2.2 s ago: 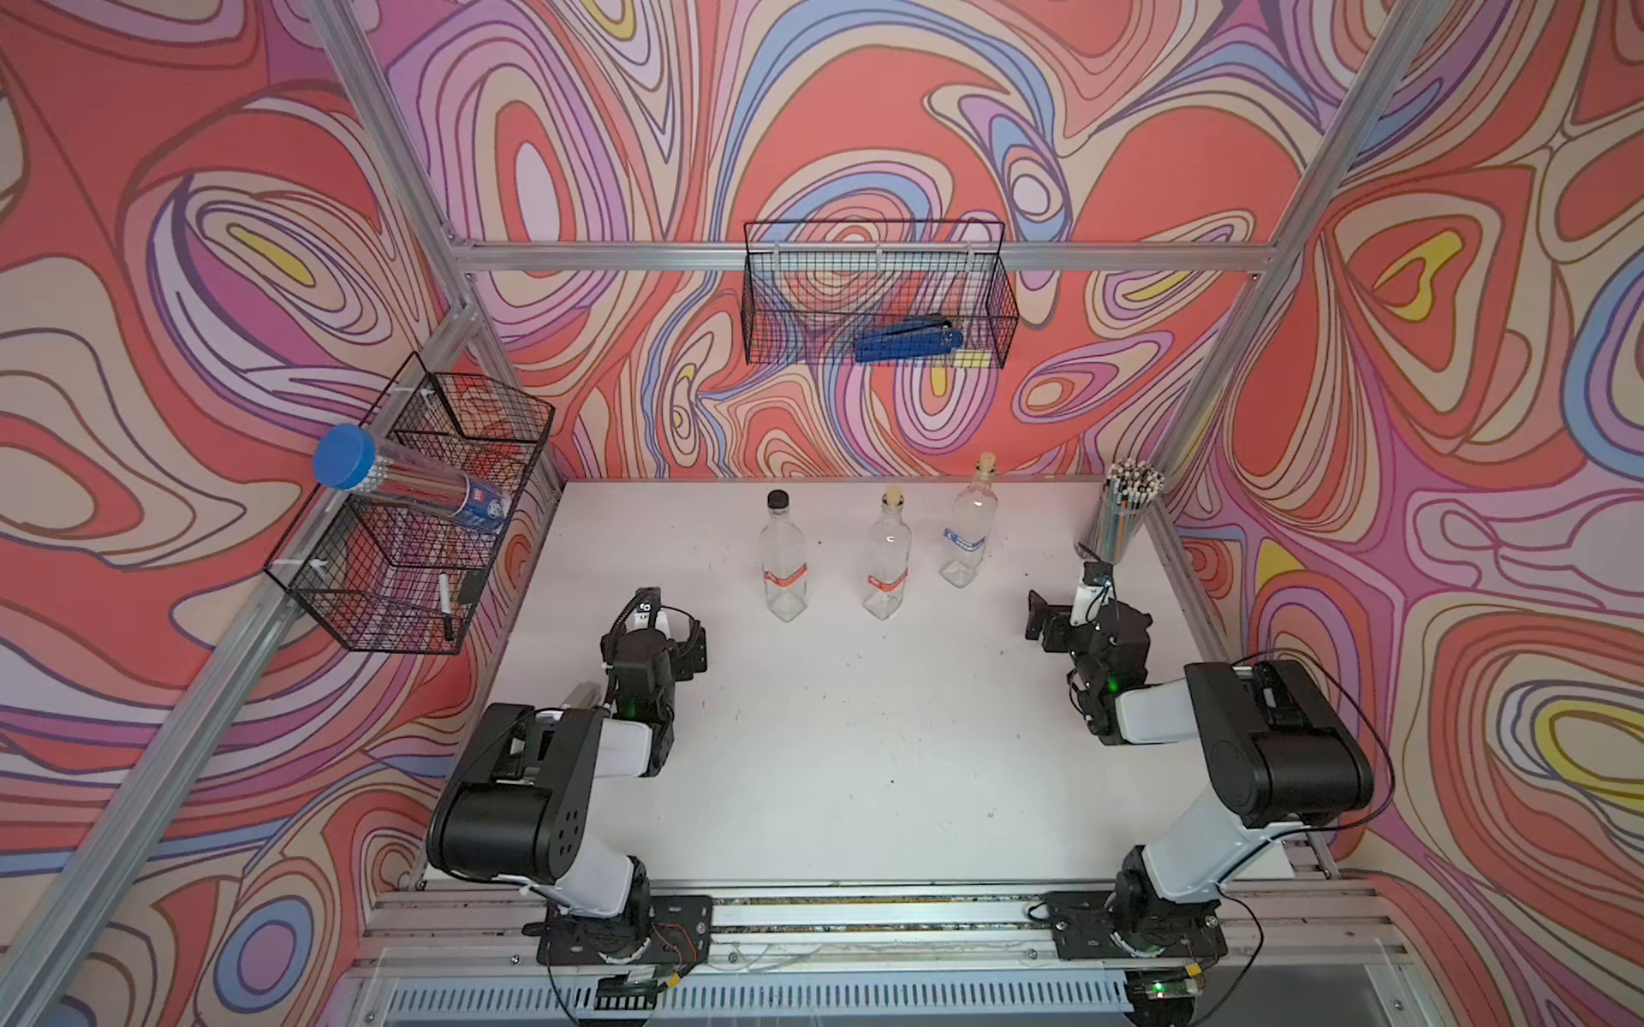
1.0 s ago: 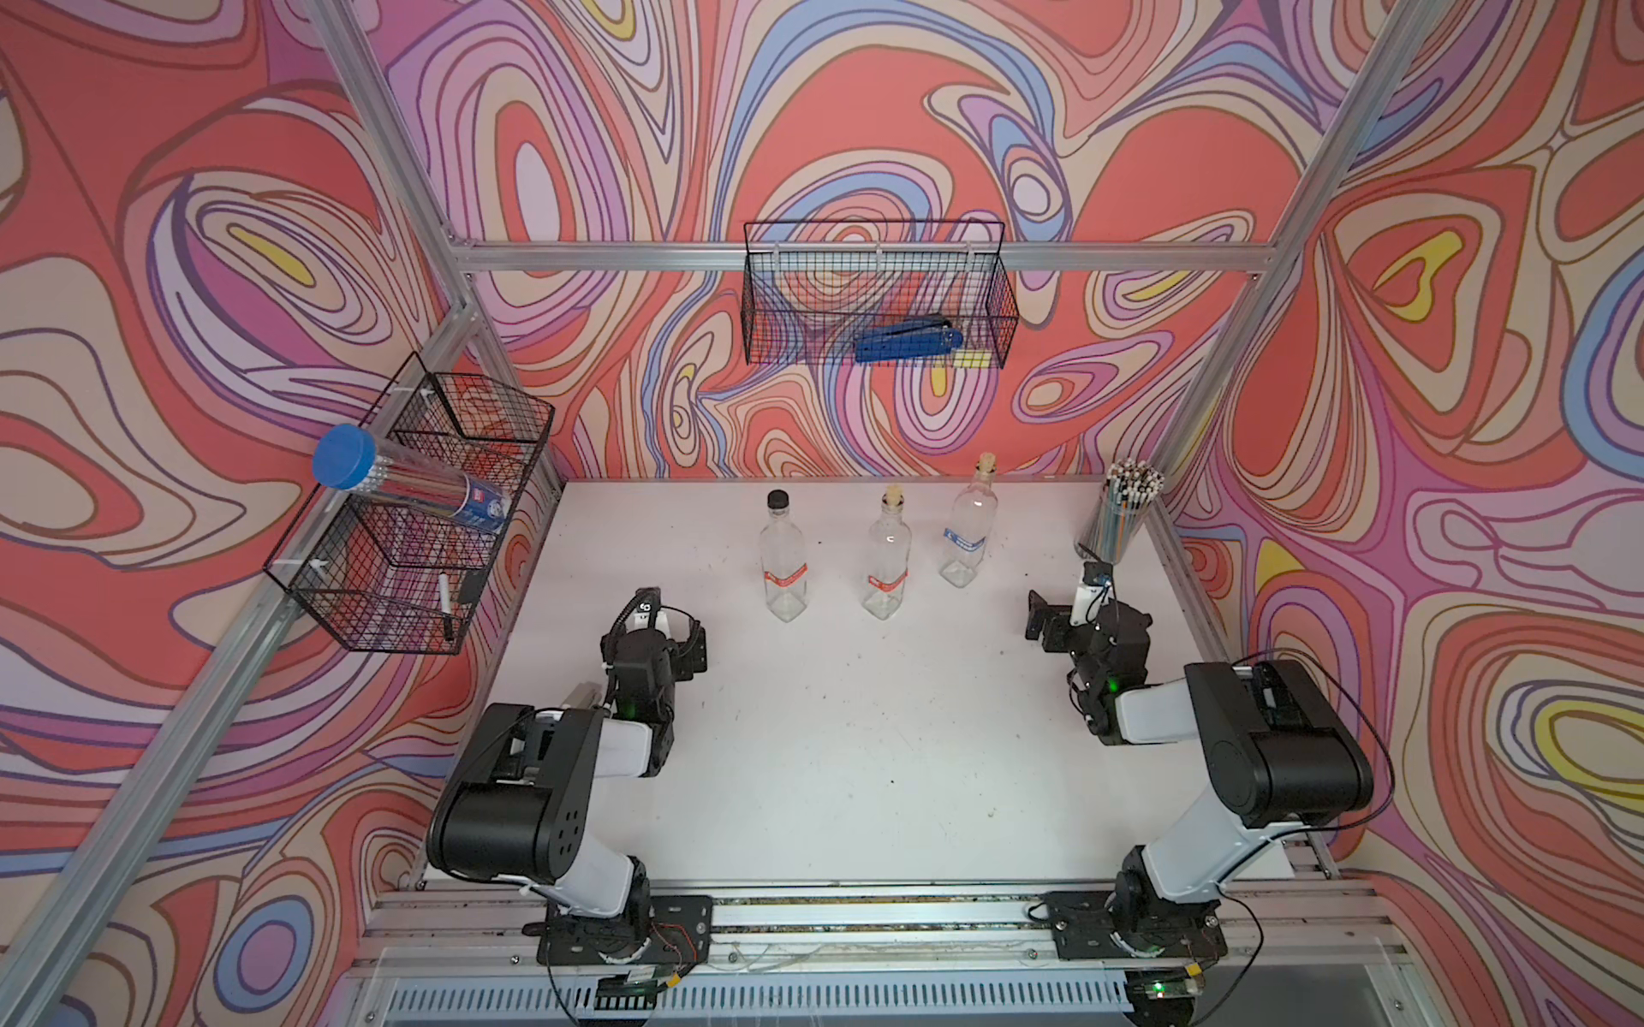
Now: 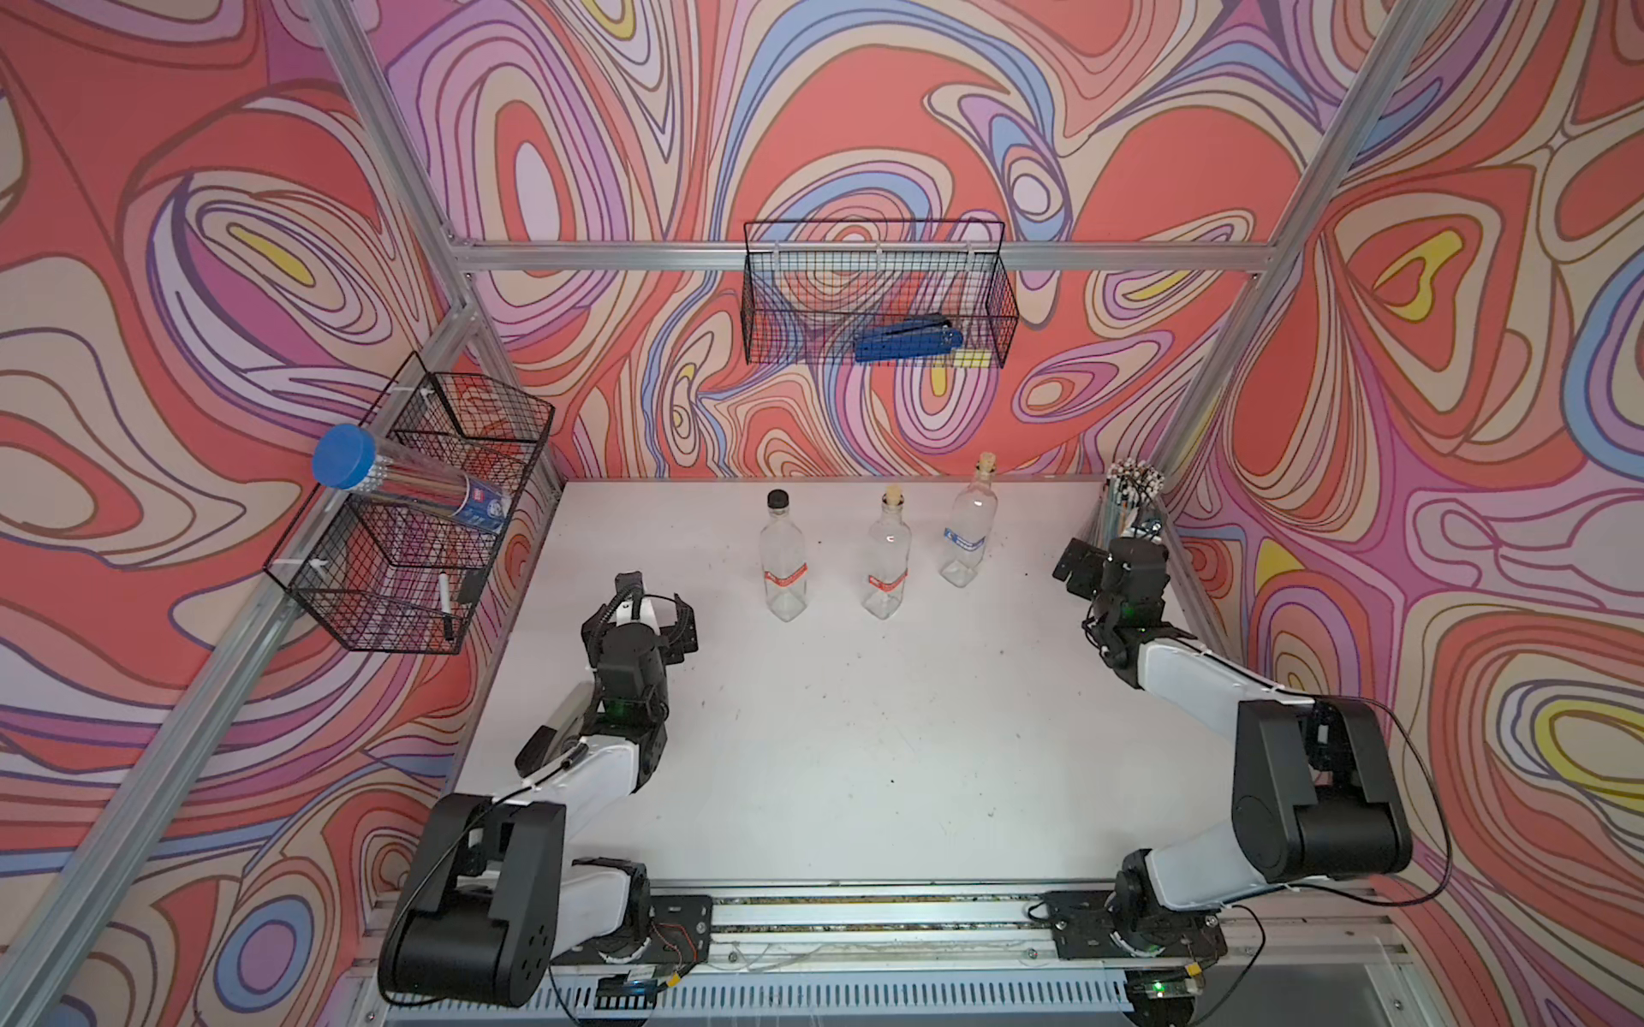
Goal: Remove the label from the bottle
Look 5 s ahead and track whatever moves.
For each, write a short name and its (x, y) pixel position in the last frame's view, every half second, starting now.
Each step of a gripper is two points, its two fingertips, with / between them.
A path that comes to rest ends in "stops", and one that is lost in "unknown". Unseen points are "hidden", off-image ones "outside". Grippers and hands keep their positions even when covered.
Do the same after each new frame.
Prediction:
clear bottle with black cap: (784, 562) (784, 562) (784, 562) (784, 562) (784, 562) (784, 562) (784, 562) (784, 563) (784, 566) (785, 576) (787, 595)
robot's left gripper: (607, 606)/(676, 597) (599, 583)/(669, 566) (611, 590)/(677, 566) (639, 599)/(702, 578) (691, 559)/(753, 551) (728, 511)/(789, 521) (750, 480)/(808, 492) (764, 481)/(810, 492) (776, 487)/(801, 494) (781, 489)/(798, 494) (782, 509)/(799, 513)
robot's right gripper: (1074, 544)/(1134, 568) (1066, 572)/(1124, 600) (1046, 585)/(1099, 609) (1016, 585)/(1053, 596) (948, 575)/(999, 577) (942, 577)/(999, 576) (942, 576)/(1000, 575) (940, 578)/(997, 577) (938, 580)/(995, 580) (937, 579)/(994, 579) (923, 585)/(978, 581)

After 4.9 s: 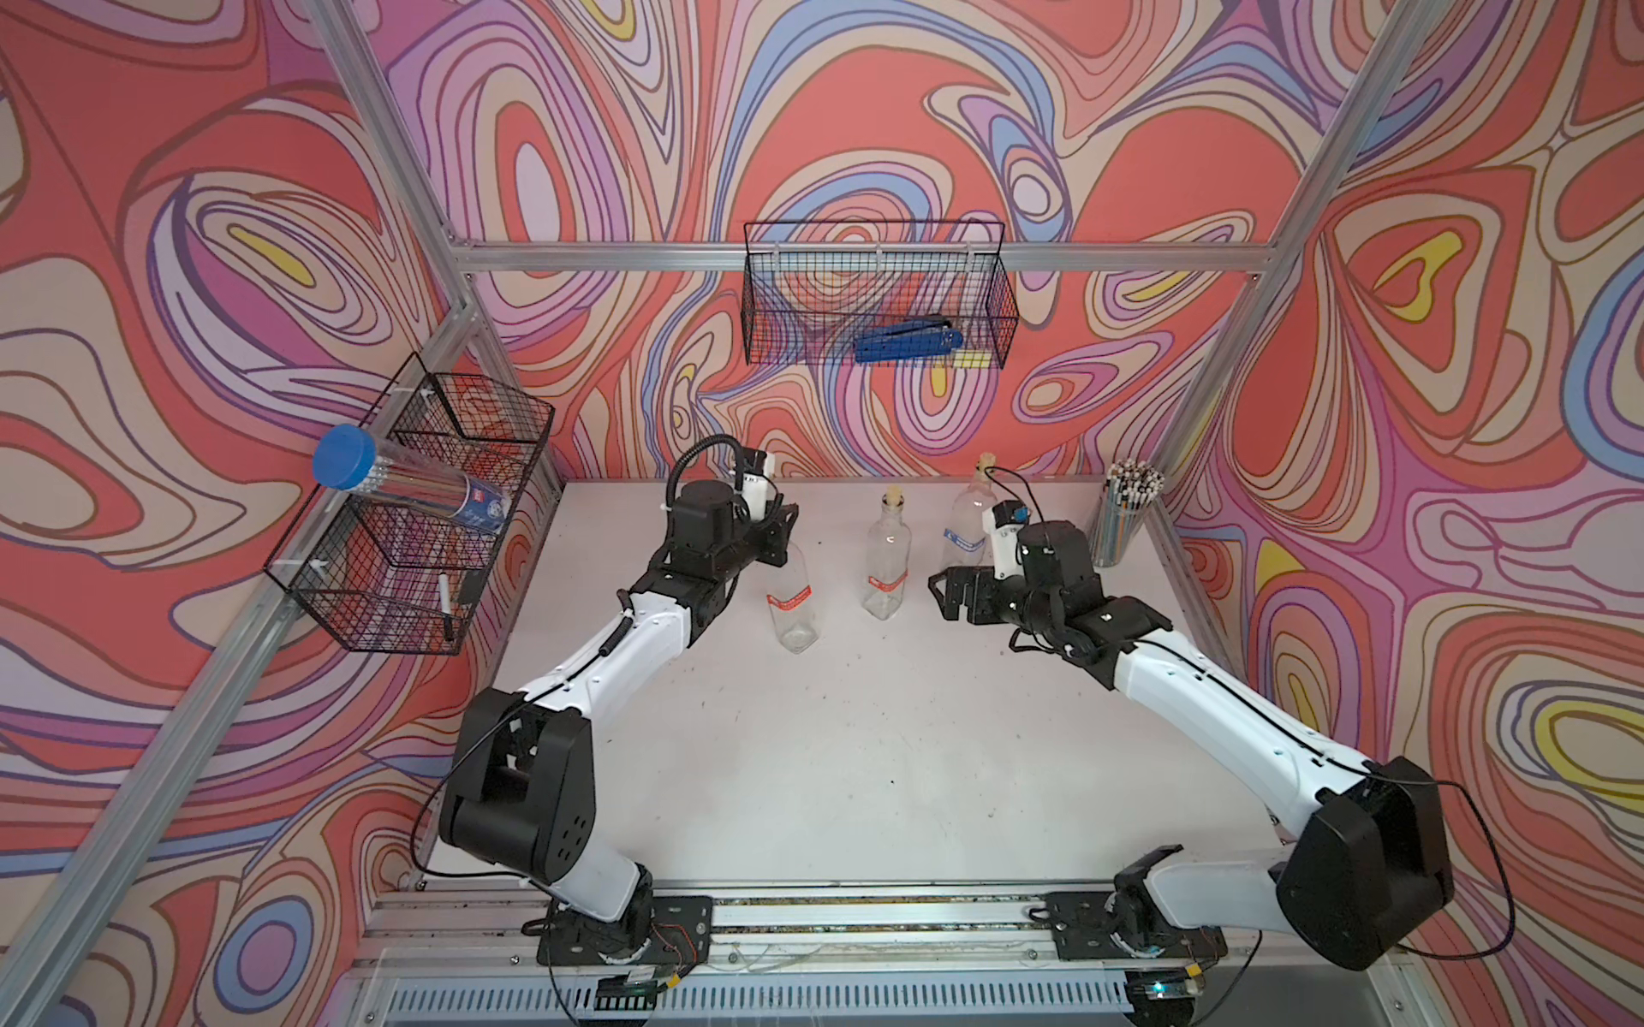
clear bottle with black cap: (786, 588) (791, 624) (797, 652) (807, 656) (813, 654) stops
red label: (791, 601) (794, 634) (799, 661) (810, 664) (816, 661) (819, 660) stops
robot's left gripper: (782, 504)/(799, 508) (778, 533)/(796, 535) (769, 559)/(786, 558) (777, 553)/(795, 551) (785, 551)/(802, 549) (788, 546)/(804, 544) (786, 536)/(823, 541) (764, 515)/(796, 530) (780, 528)/(801, 542) (792, 540)/(804, 545) (800, 542)/(809, 545)
robot's right gripper: (929, 582)/(986, 580) (878, 616)/(931, 599) (825, 686)/(872, 649) (805, 688)/(850, 645) (801, 682)/(838, 644) (801, 678)/(827, 649) (795, 687)/(818, 656) (802, 706)/(817, 674) stops

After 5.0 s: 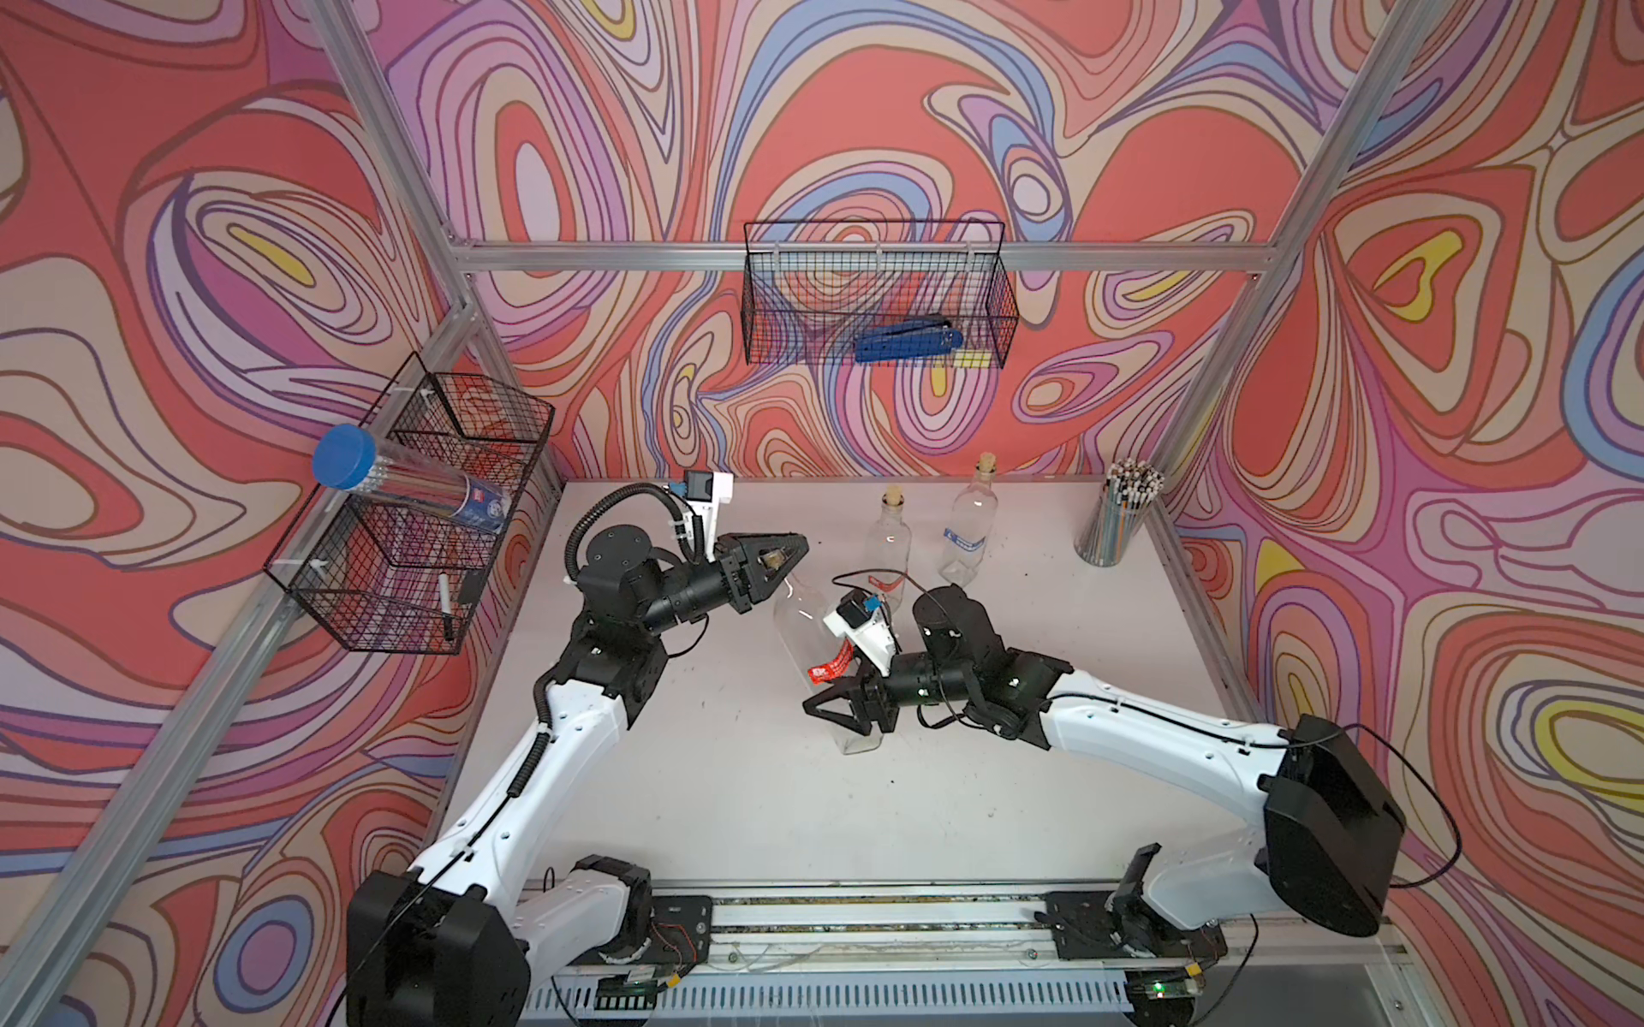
clear bottle with black cap: (822, 657) (822, 665) (816, 682) (808, 696) (809, 702) (807, 707) stops
red label: (830, 665) (830, 673) (825, 686) (818, 698) (823, 701) (824, 701) (822, 701) hidden hidden hidden hidden
robot's left gripper: (800, 542)/(809, 545) (799, 549)/(811, 552) (794, 568)/(808, 569) (782, 592)/(800, 590) (774, 597)/(792, 594) (770, 598)/(789, 594) stops
robot's right gripper: (804, 707)/(817, 678) (802, 703)/(820, 670) (812, 706)/(844, 661) (841, 670)/(846, 666) (826, 705)/(837, 695) (816, 701)/(832, 688) (804, 706)/(820, 692) (801, 715)/(817, 702) (802, 716)/(814, 705) stops

